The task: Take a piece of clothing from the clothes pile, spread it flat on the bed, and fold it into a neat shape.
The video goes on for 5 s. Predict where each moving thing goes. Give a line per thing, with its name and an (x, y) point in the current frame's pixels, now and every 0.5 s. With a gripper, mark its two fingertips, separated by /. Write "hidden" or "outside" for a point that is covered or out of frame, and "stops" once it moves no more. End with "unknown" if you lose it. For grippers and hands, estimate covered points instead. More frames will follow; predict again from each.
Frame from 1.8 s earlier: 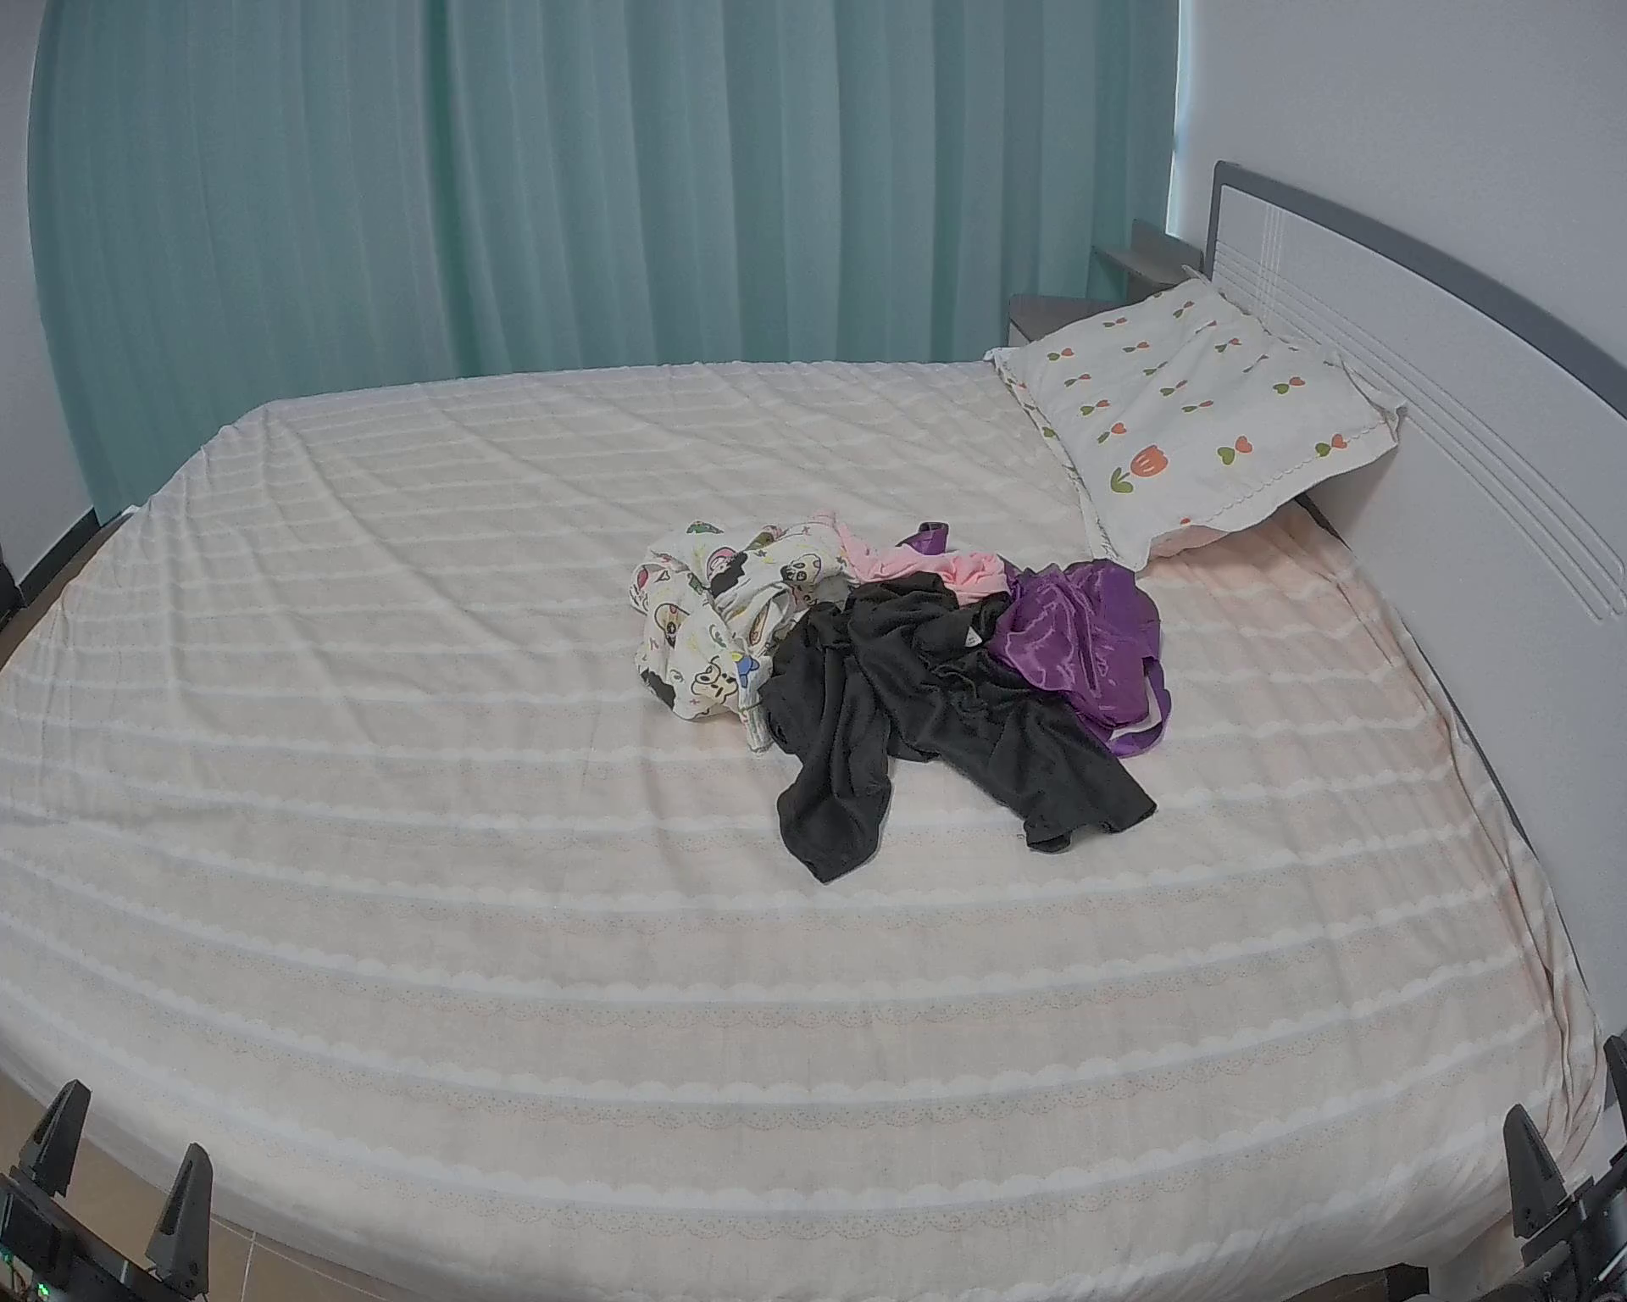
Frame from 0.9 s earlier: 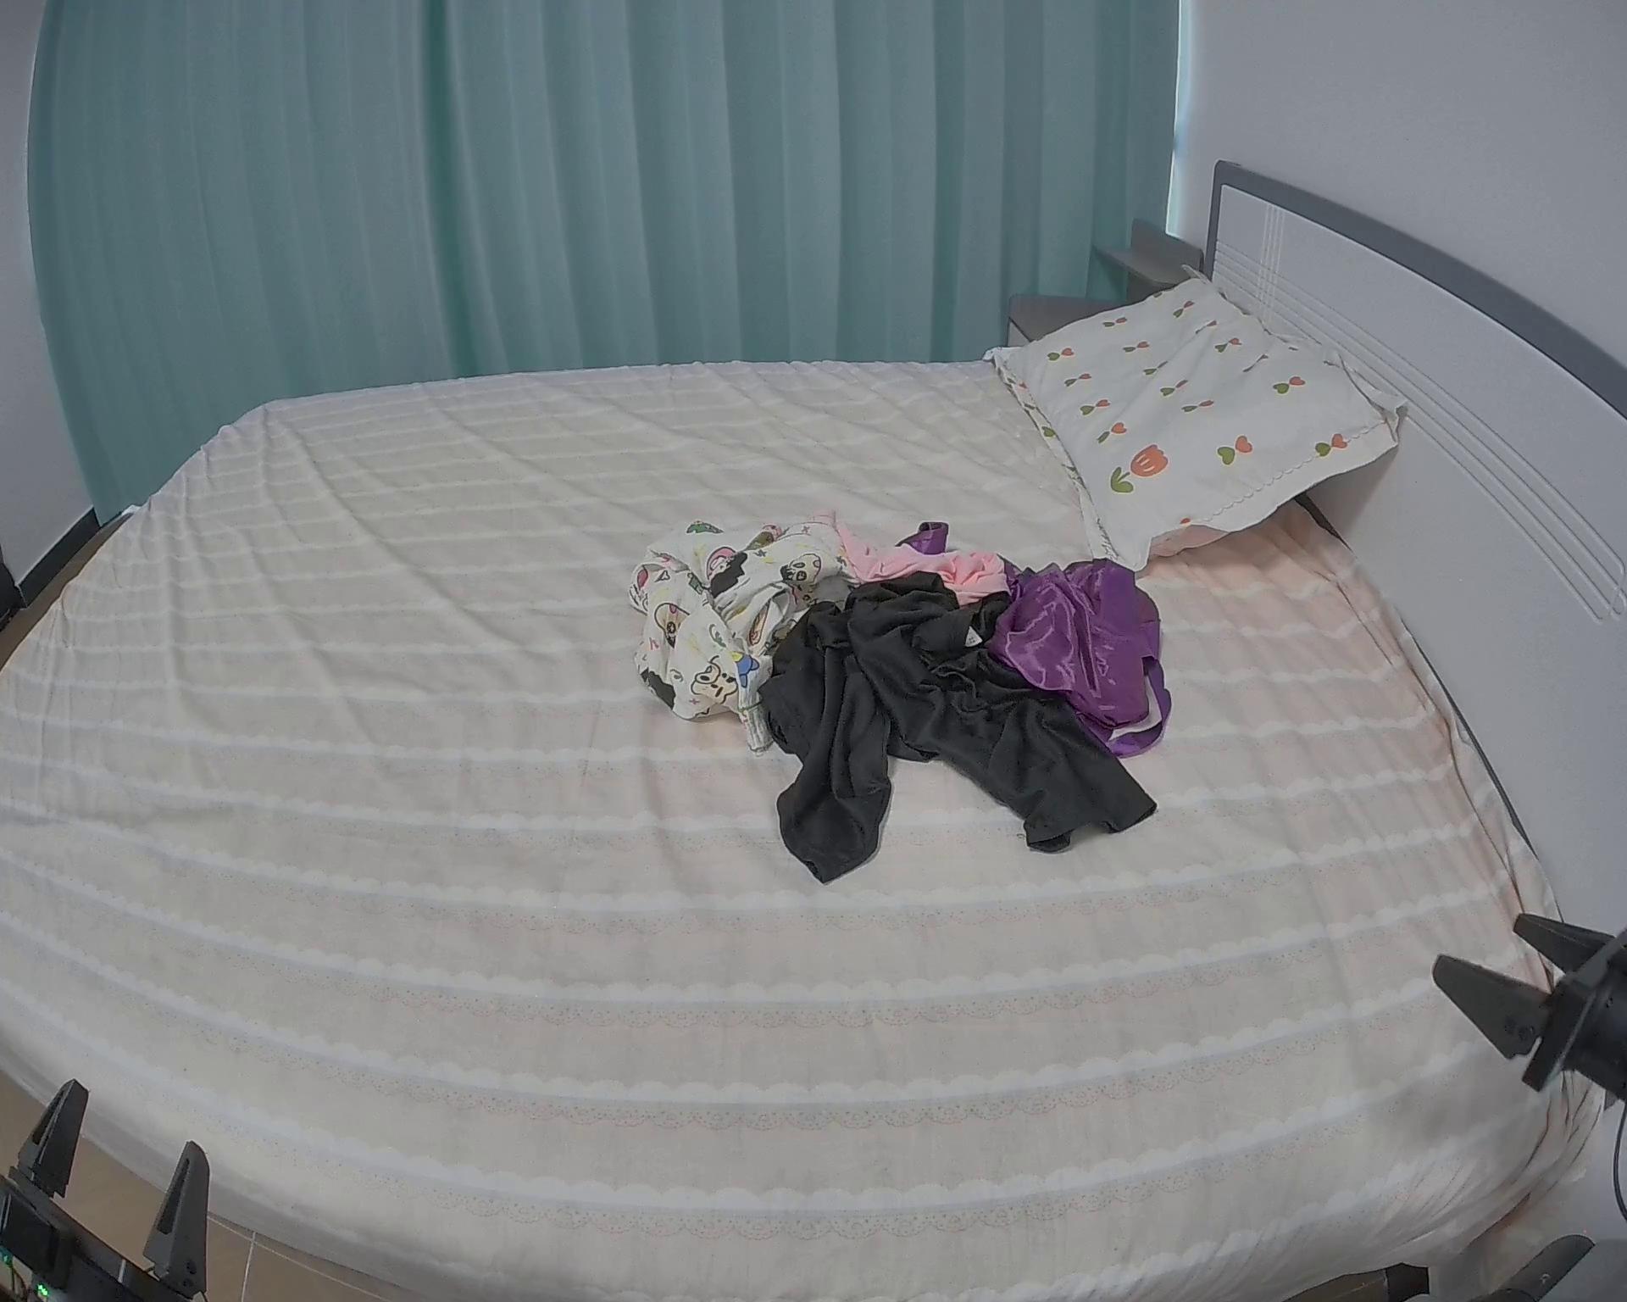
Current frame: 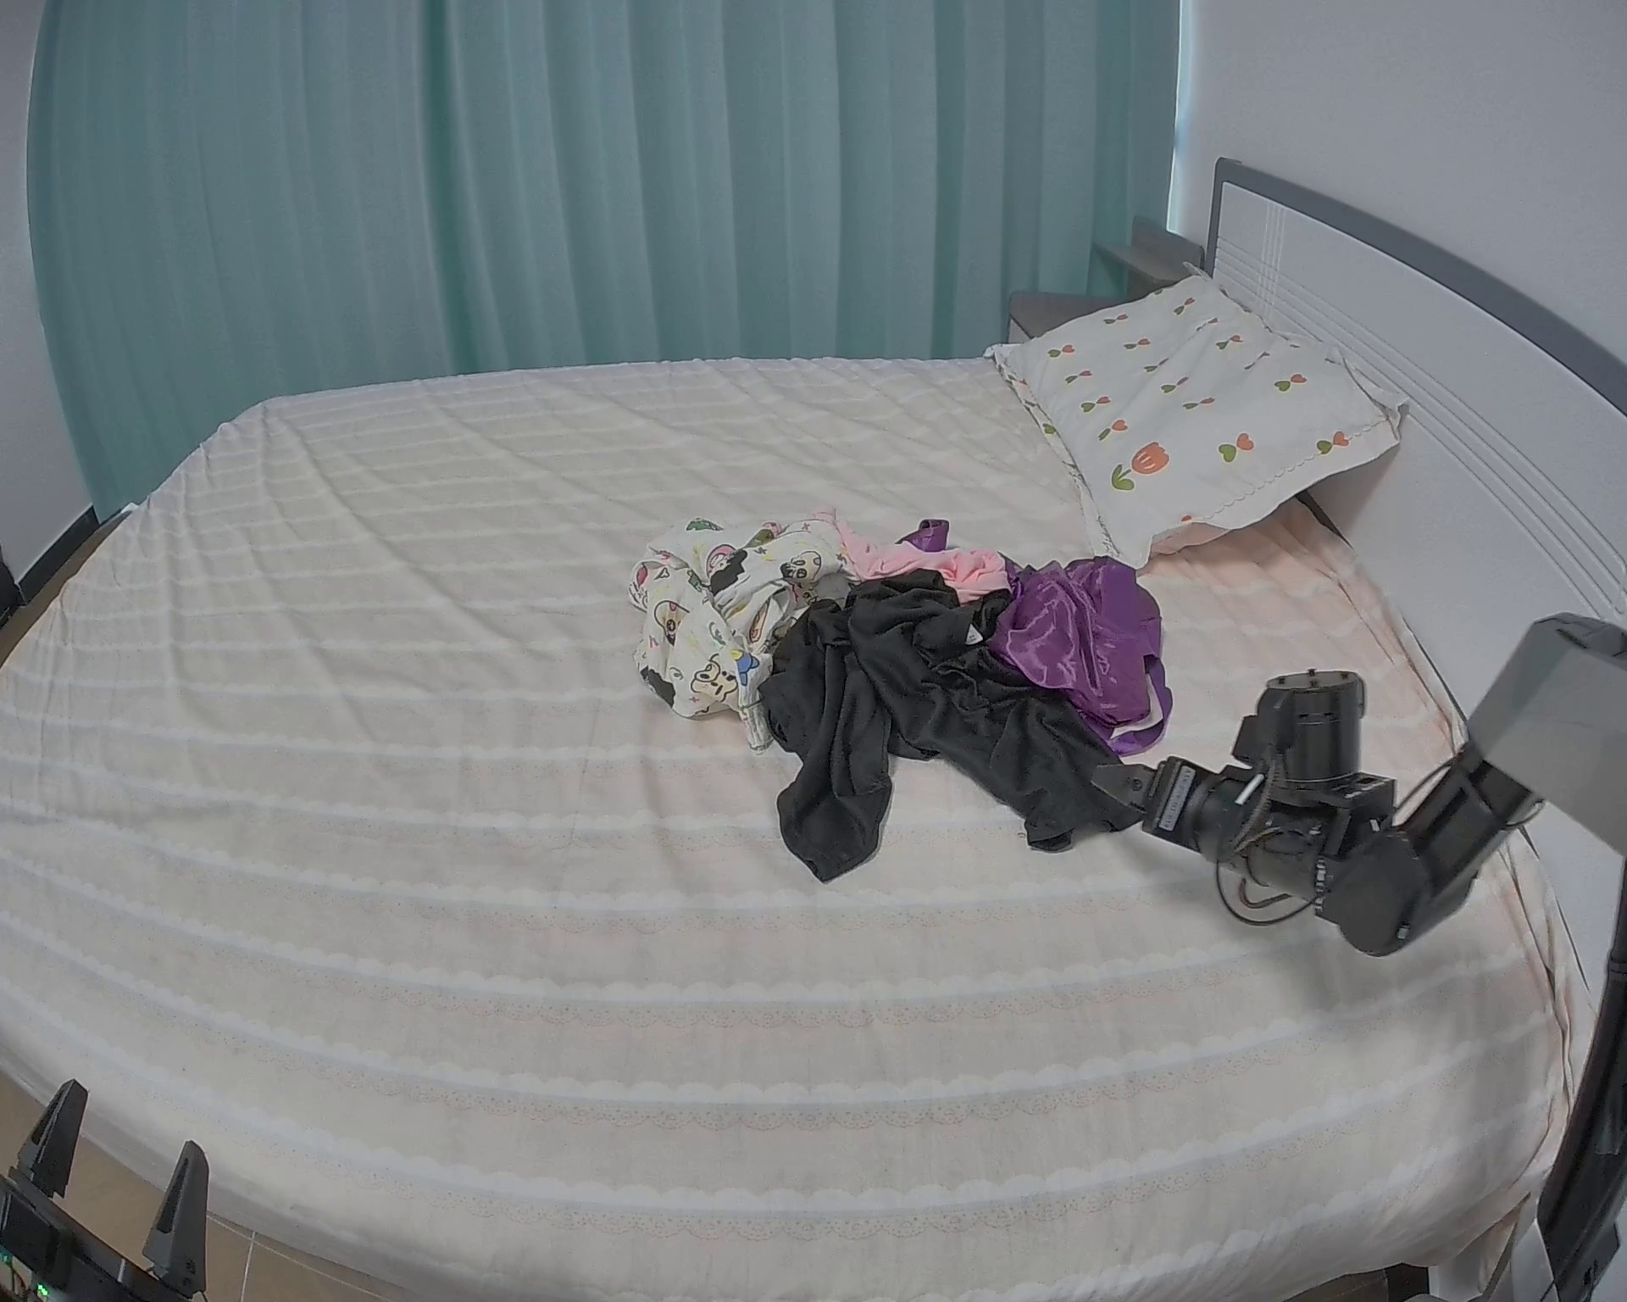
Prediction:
black T-shirt: (930, 712) (930, 712) (937, 719) (943, 727) (955, 744) (964, 755) stops
robot's left gripper: (81, 1086)/(194, 1147) (80, 1085)/(194, 1146) (79, 1085)/(194, 1147) (79, 1084)/(196, 1149) (77, 1082)/(196, 1149) (71, 1082)/(182, 1136) (84, 985)/(198, 1051) (305, 932)/(430, 974) (547, 913)/(683, 909) (671, 844)/(797, 818) (768, 824)/(884, 797)
robot's right gripper: (1103, 766)/(1193, 804) (1024, 767)/(1110, 805) (1081, 806)/(1088, 809) (1109, 834)/(1115, 837) (1152, 854)/(1158, 857) (1178, 895)/(1183, 899) (1175, 908)/(1180, 911) (1172, 922)/(1178, 925) stops

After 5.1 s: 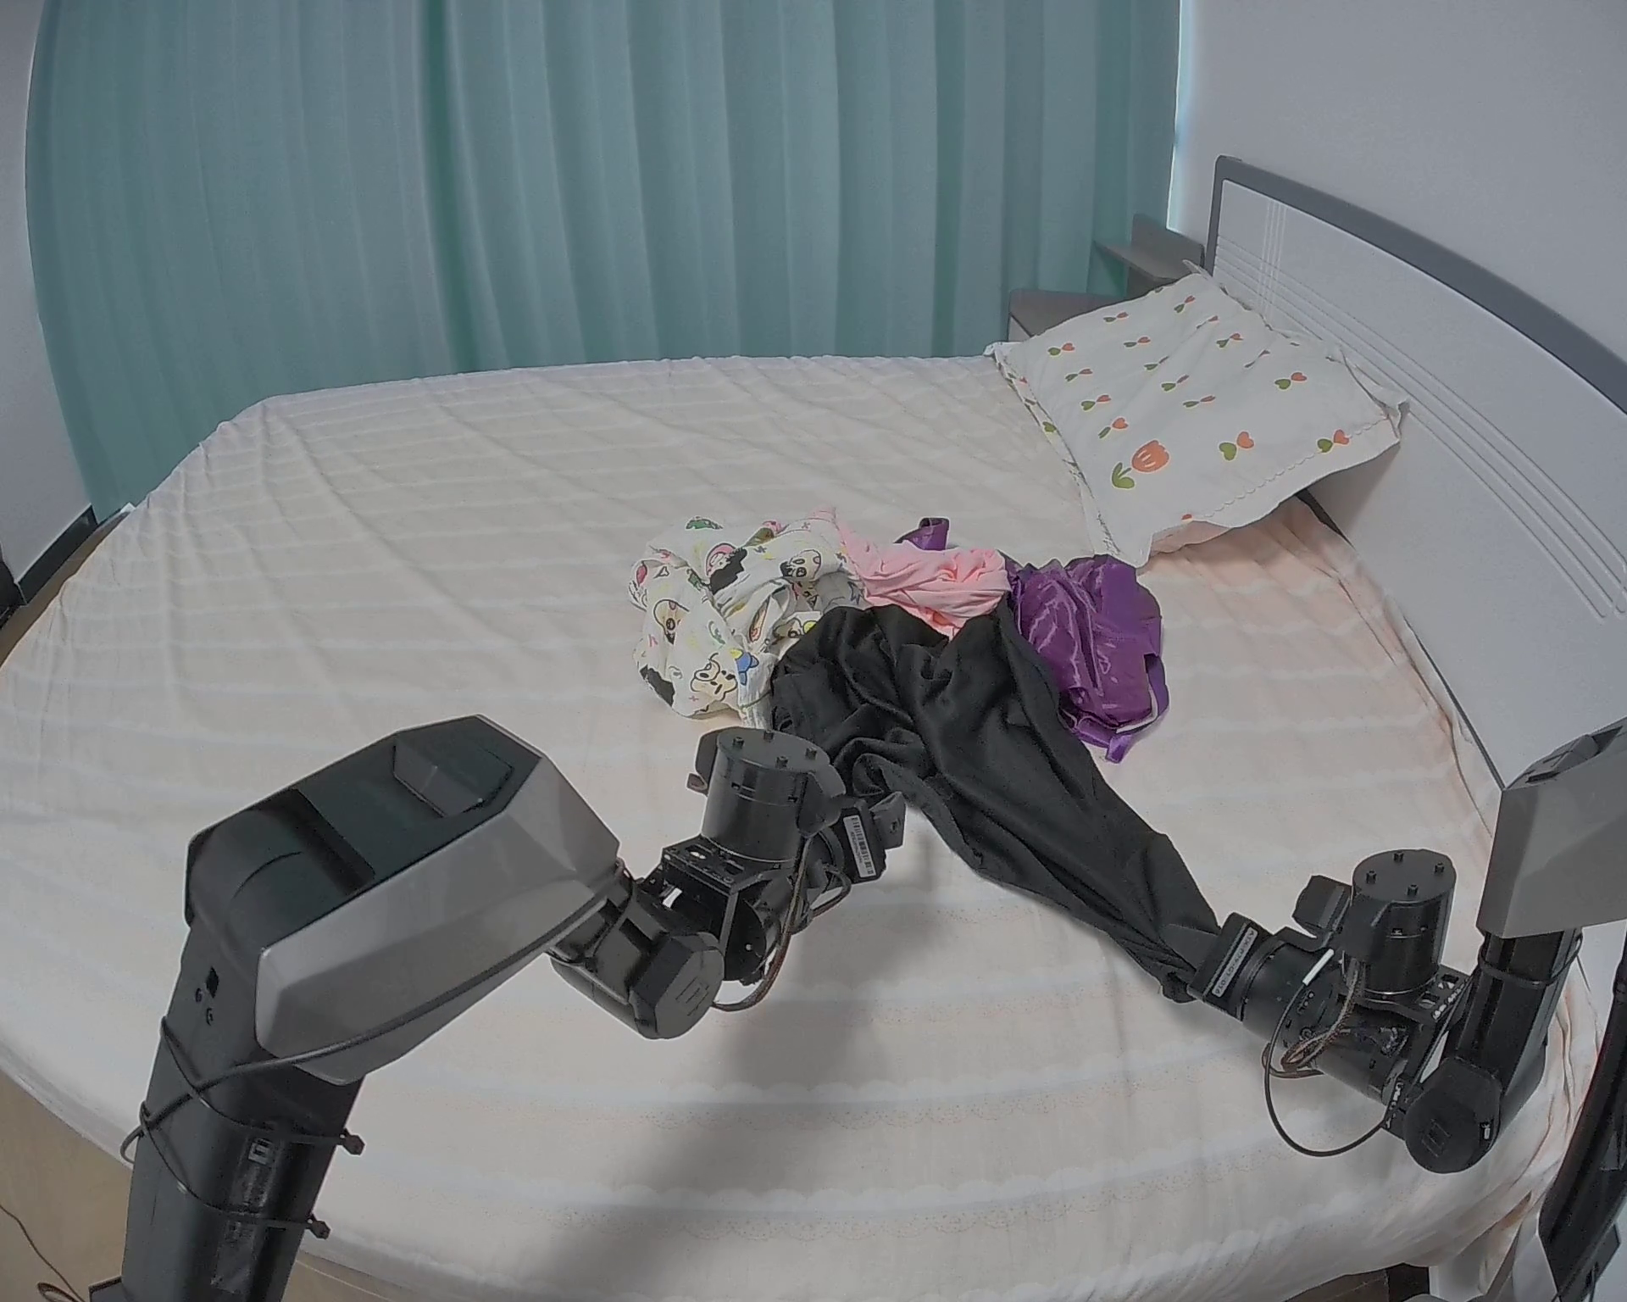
black T-shirt: (966, 763) (966, 763) (957, 772) (948, 781) (905, 795) (867, 848) (845, 879) (848, 876) (841, 869) (827, 860) (819, 857)
robot's left gripper: (777, 826)/(892, 800) (806, 830)/(865, 817) (805, 814)/(811, 812) (730, 764)/(737, 761) (637, 637)/(645, 632) (477, 564)/(483, 557) (514, 756)/(520, 751) (563, 836)/(569, 831) (566, 836)/(572, 831) (532, 793)/(538, 788) (491, 759)/(496, 753)
robot's right gripper: (1172, 925)/(1178, 929) (1173, 926)/(1178, 929) (1173, 922)/(1178, 926) (1190, 867)/(1195, 871) (1129, 630)/(1134, 635) (1202, 418)/(1205, 426) (1094, 687)/(1099, 691) (1081, 752)/(1086, 755) (1081, 753)/(1086, 756) (1081, 741)/(1086, 745) (1056, 696)/(1062, 698)

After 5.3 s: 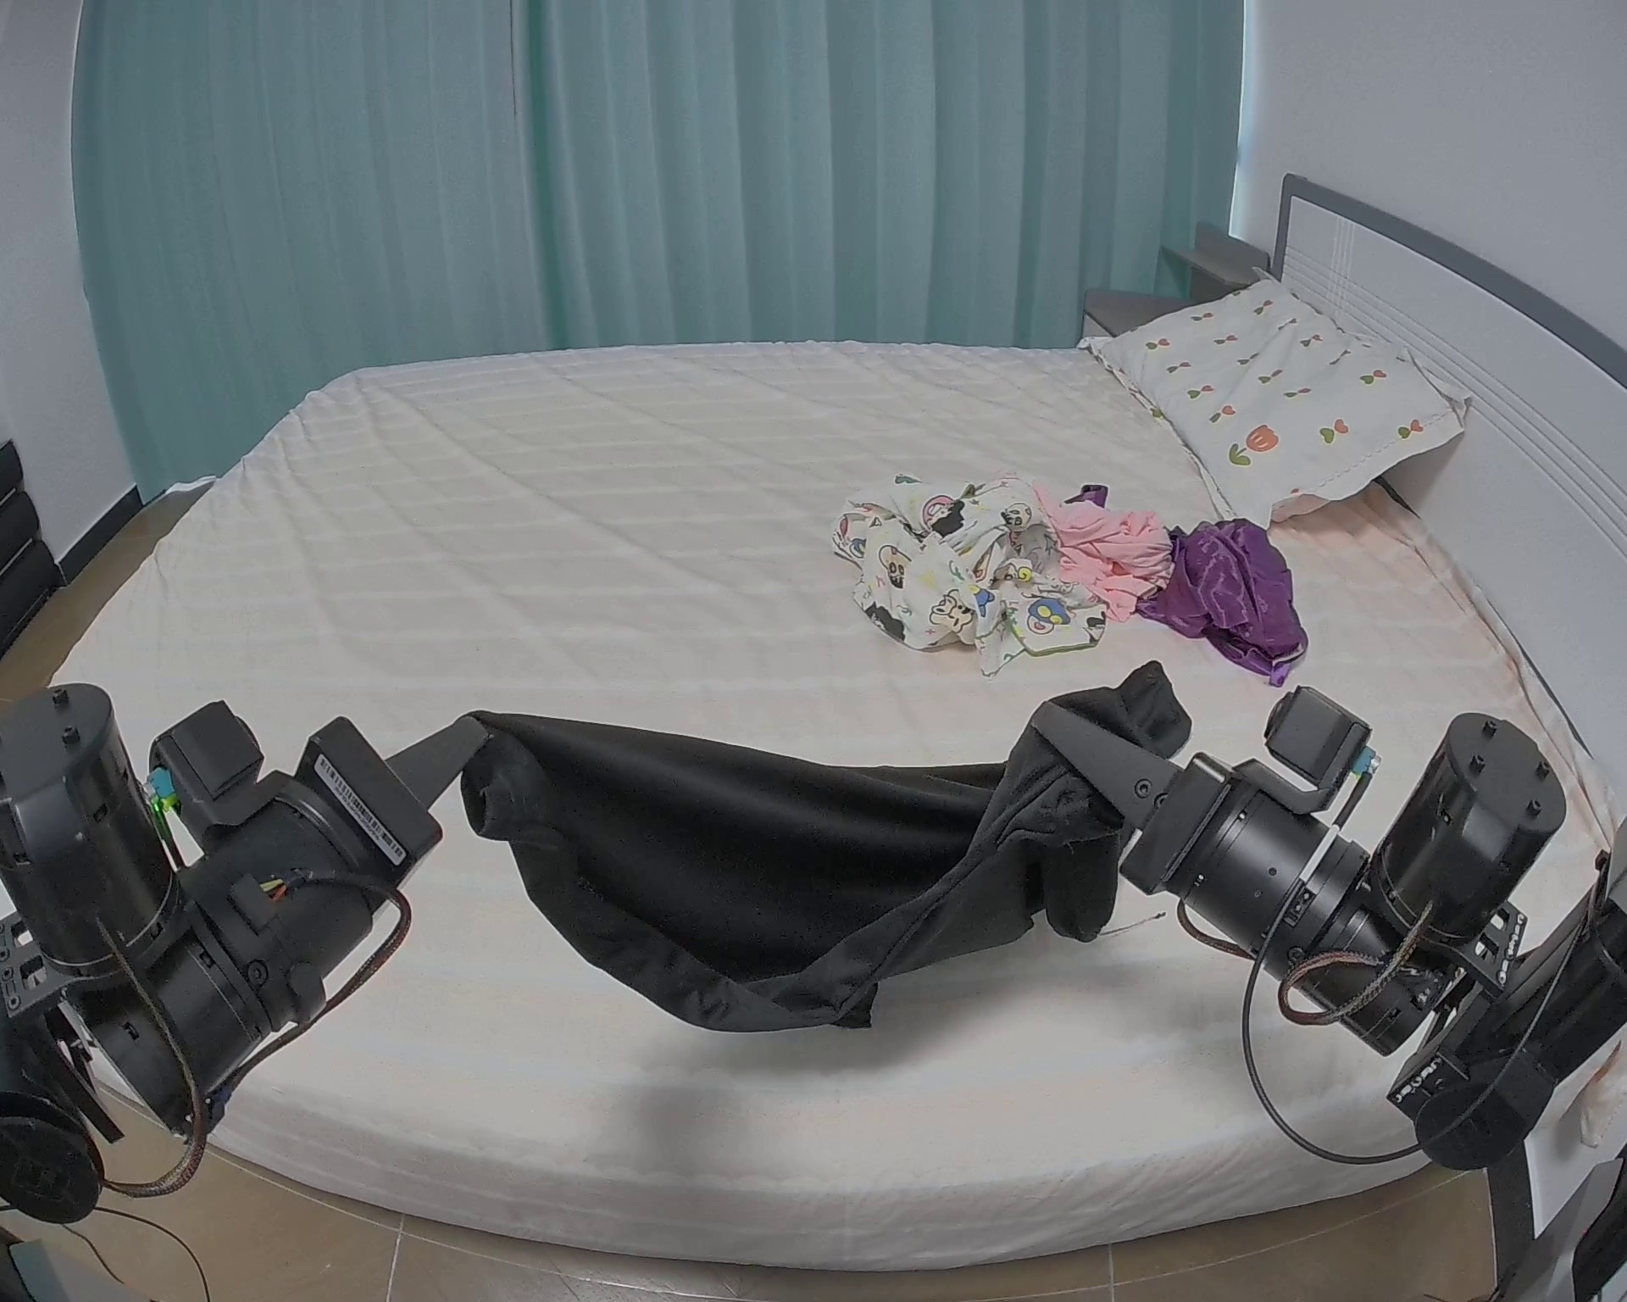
black T-shirt: (819, 862) (819, 874) (816, 886) (827, 889) (850, 886) (868, 851) (867, 814) (854, 788) (841, 763) (843, 839) (844, 906)
robot's left gripper: (472, 739)/(477, 733) (460, 730)/(465, 724) (458, 734)/(463, 728) (472, 762)/(477, 756) (524, 802)/(530, 797) (419, 652)/(424, 645) (337, 459)/(340, 449) (393, 398)/(397, 389) (479, 490)/(483, 484) (514, 573)/(518, 567) (524, 628)/(529, 623)
robot's right gripper: (1054, 702)/(1060, 705) (1051, 696)/(1056, 698) (1061, 700)/(1066, 703) (1082, 706)/(1088, 709) (1108, 796)/(1113, 798) (1234, 587)/(1235, 592) (1300, 79)/(1301, 91) (1200, 143)/(1204, 153) (1137, 287)/(1141, 295) (1102, 406)/(1107, 413) (1079, 490)/(1085, 496)

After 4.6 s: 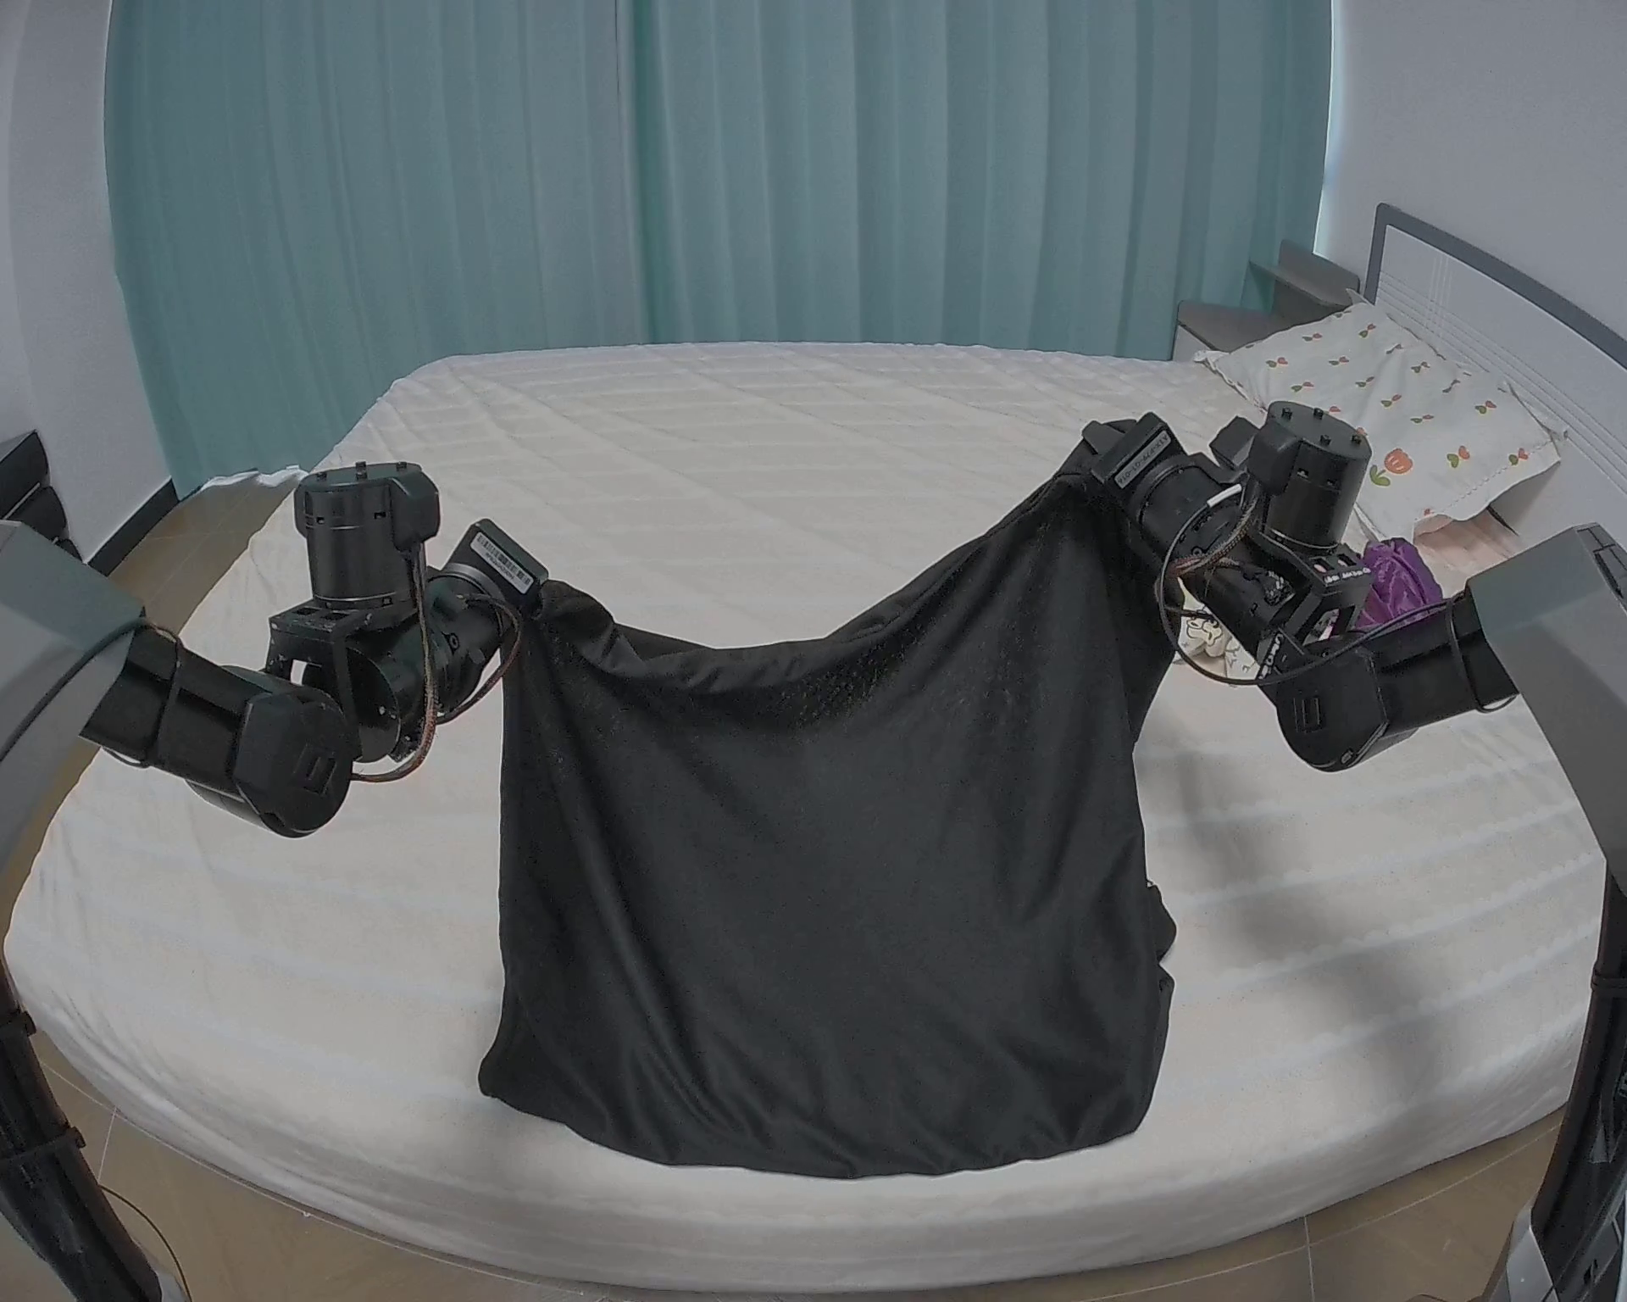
black T-shirt: (844, 860) (844, 918) (838, 953) (834, 961) (834, 961) (834, 961) (832, 951) (827, 949) (822, 949) (821, 949) (815, 975)
robot's left gripper: (519, 585)/(524, 579) (514, 626)/(519, 620) (433, 689)/(495, 599) (451, 755)/(515, 669) (504, 770)/(574, 691) (551, 791)/(621, 732) (543, 727)/(547, 724) (500, 664)/(504, 660) (458, 703)/(531, 630) (438, 708)/(514, 631) (437, 796)/(518, 714)
robot's right gripper: (1097, 424)/(1102, 431) (1073, 502)/(1078, 508) (1024, 535)/(1095, 596) (1059, 642)/(1131, 701) (1102, 709)/(1160, 781) (1123, 743)/(1174, 819) (1125, 744)/(1176, 820) (1132, 729)/(1180, 805) (1131, 739)/(1178, 814) (1132, 747)/(1180, 822) (1132, 757)/(1181, 831)

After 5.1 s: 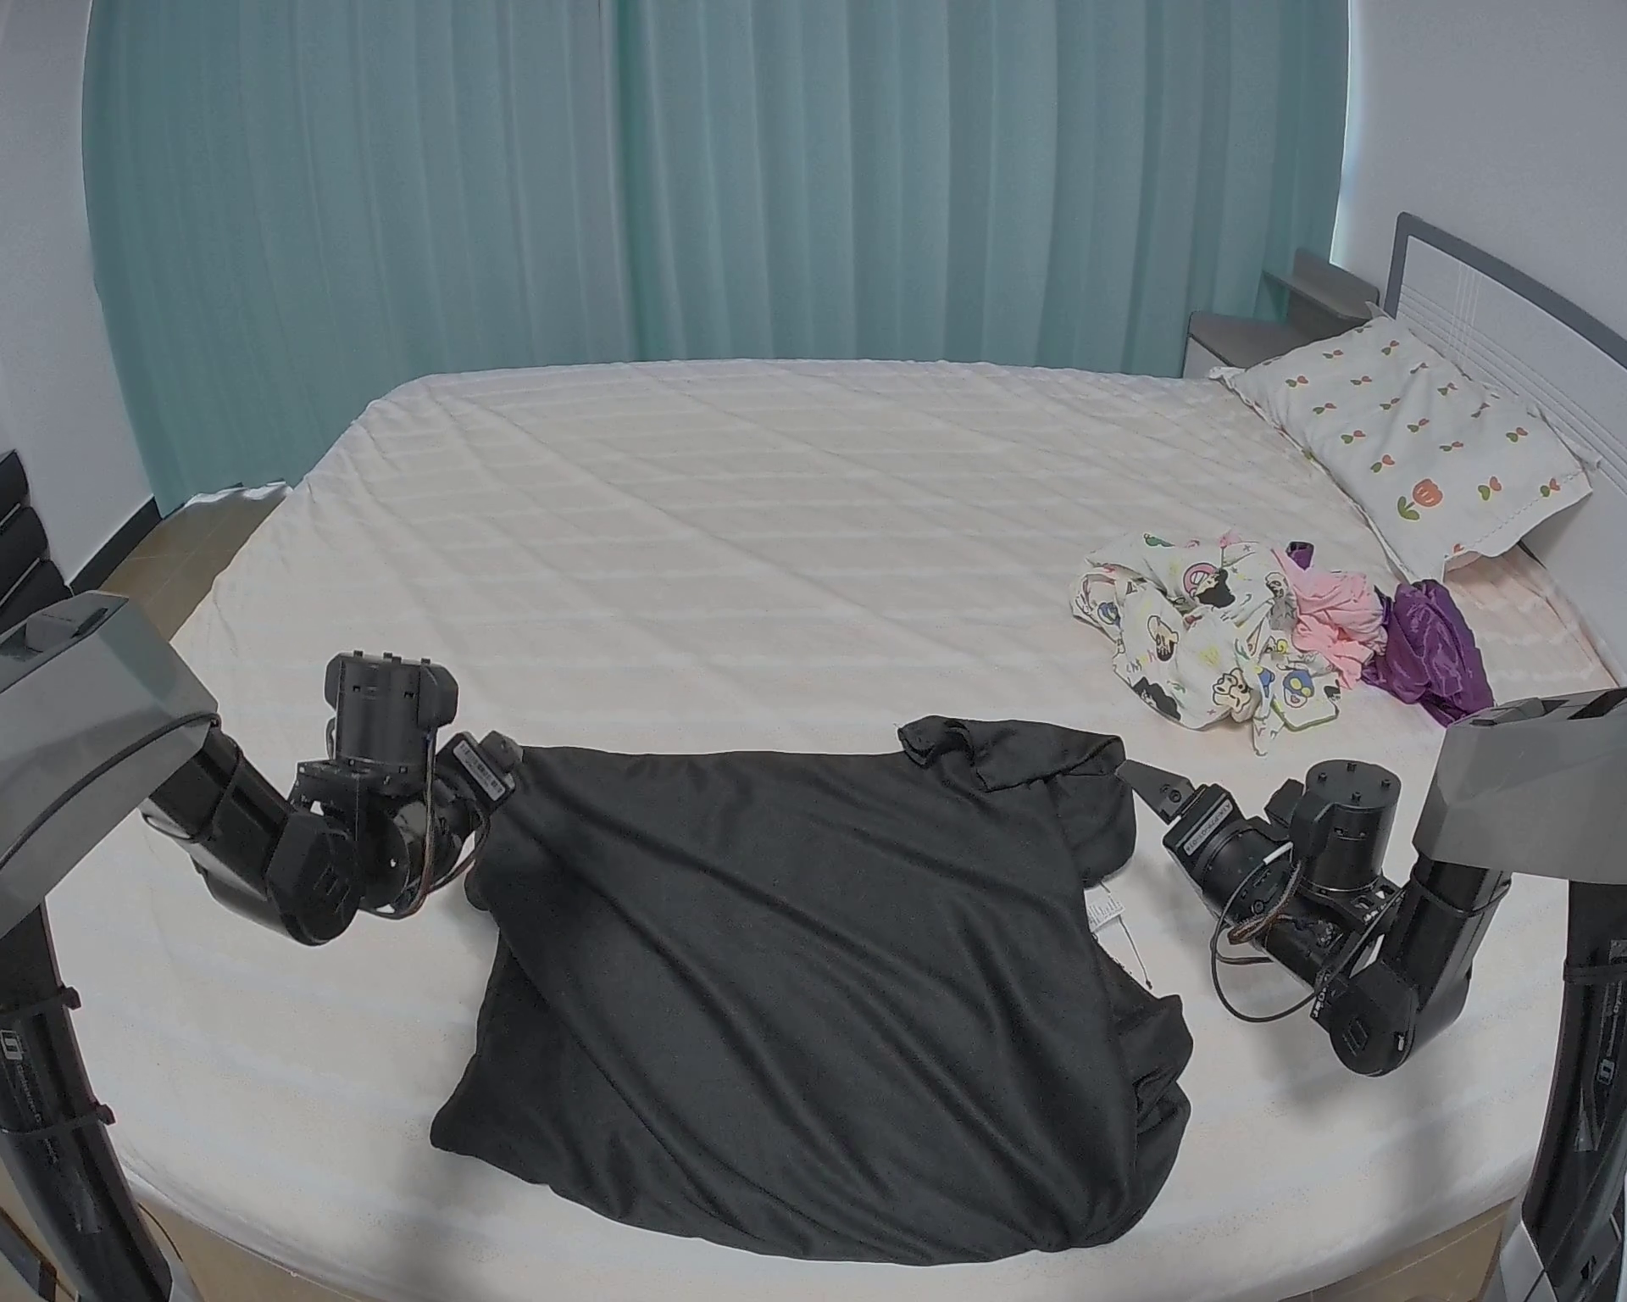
black T-shirt: (813, 982) (813, 987) (811, 934) (816, 894) (816, 881) (809, 884) (803, 885) (796, 887) (796, 889) (796, 895) (793, 905)
robot's left gripper: (435, 831)/(518, 750) (420, 972)/(509, 898) (417, 1027)/(505, 954) (443, 1029)/(531, 959) (491, 1015)/(506, 1005) (394, 1033)/(400, 1030) (352, 1051)/(357, 1048) (354, 1023)/(359, 1020) (364, 1024)/(369, 1021) (365, 1053)/(371, 1051) (356, 1109)/(362, 1107)
robot's right gripper: (1131, 760)/(1181, 834) (1126, 769)/(1176, 842) (1118, 787)/(1172, 858) (1110, 790)/(1164, 861) (1099, 805)/(1159, 869) (1099, 828)/(1165, 886) (1093, 842)/(1158, 898) (1080, 939)/(1158, 966) (1099, 1028)/(1143, 1026) (1161, 1061)/(1166, 1061) (1190, 1137)/(1195, 1135)

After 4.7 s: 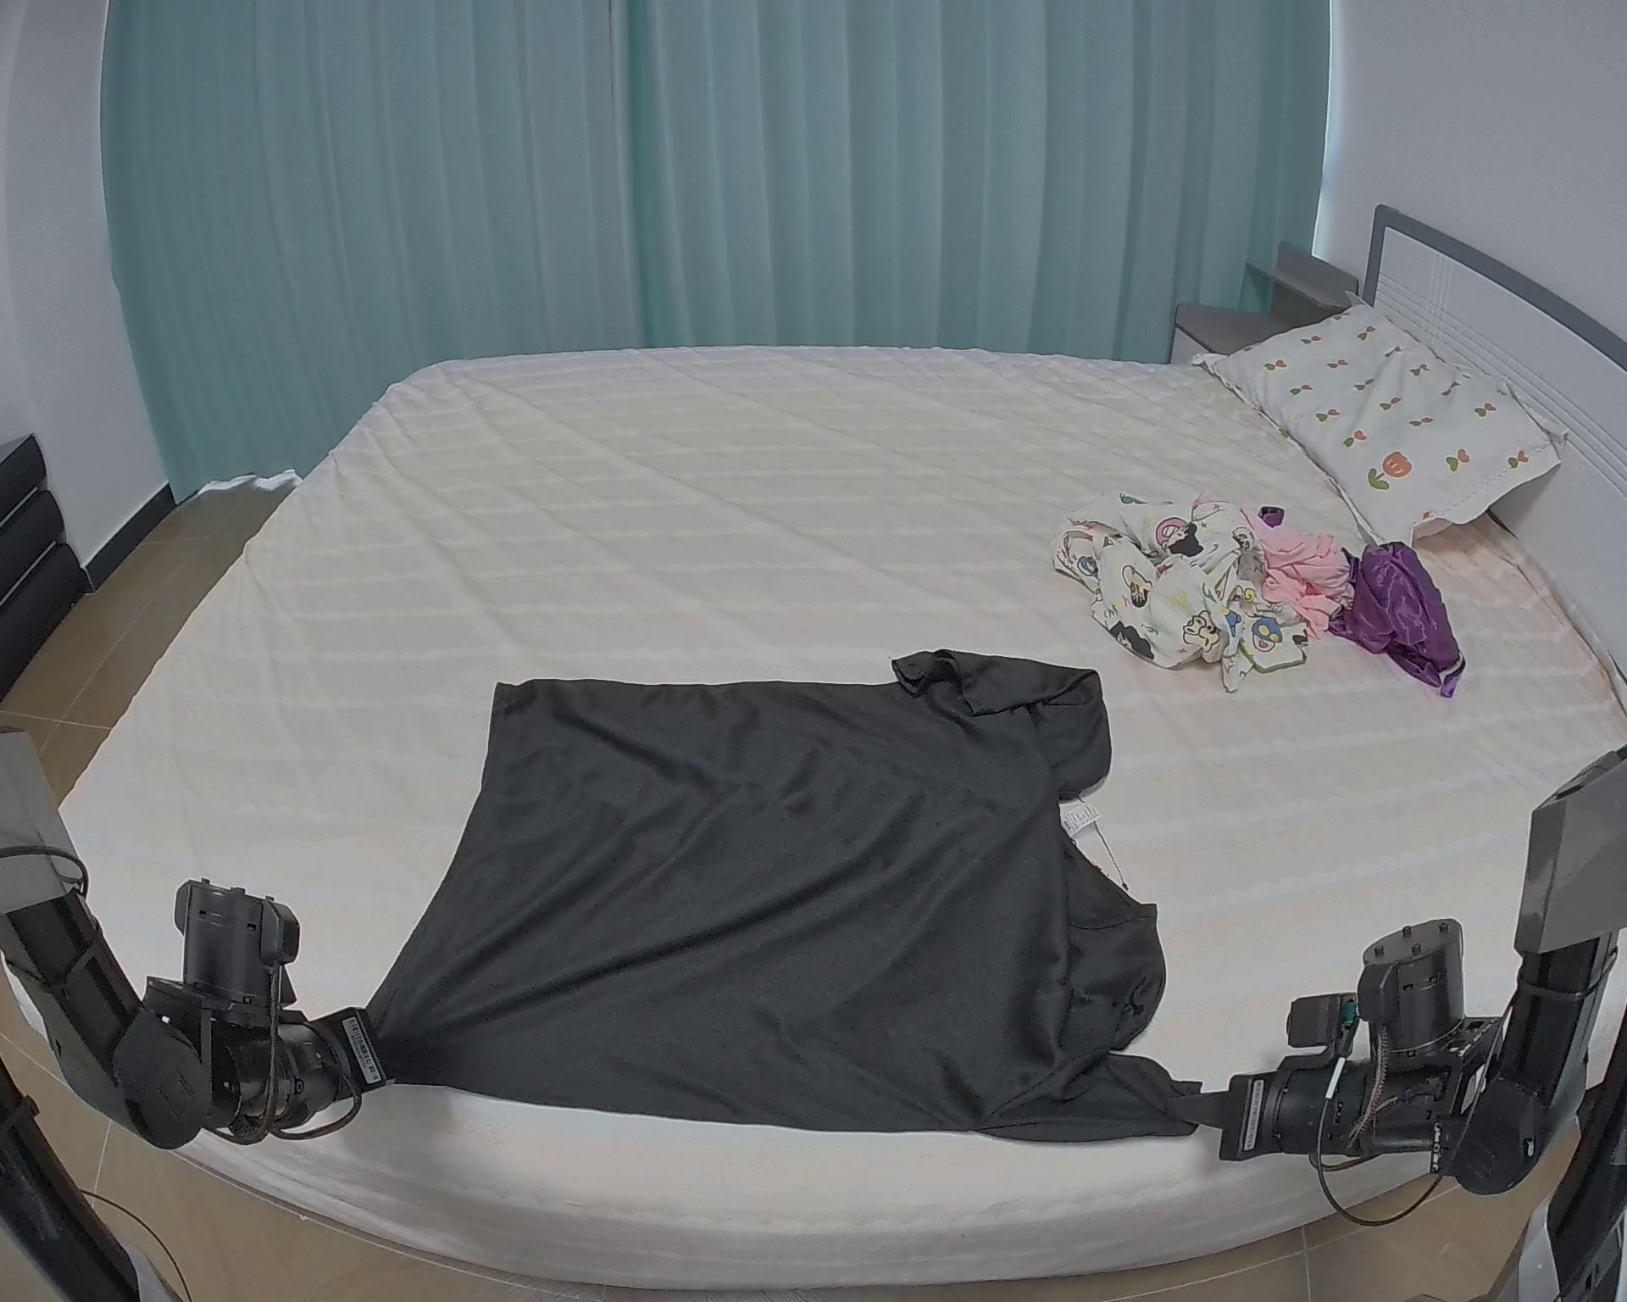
black T-shirt: (796, 898) (791, 910) (786, 923) (780, 936) (780, 936) (784, 935) (794, 932) (806, 928) (806, 928) (812, 928) (844, 936)
robot's left gripper: (364, 1061)/(369, 1059) (346, 1141)/(352, 1141) (296, 1116)/(399, 1101) (313, 1024)/(414, 974) (341, 1024)/(434, 961) (347, 1031)/(440, 966) (345, 1032)/(438, 968) (346, 1034)/(438, 970) (349, 1025)/(440, 959) stops
robot's right gripper: (1173, 1096)/(1178, 1095) (1202, 1155)/(1207, 1153) (1152, 1086)/(1239, 1077) (1126, 923)/(1206, 950) (1068, 833)/(1141, 873) (1106, 849)/(1109, 852) (1199, 845)/(1202, 848) (1257, 833)/(1263, 842) (1229, 807)/(1280, 878) stops

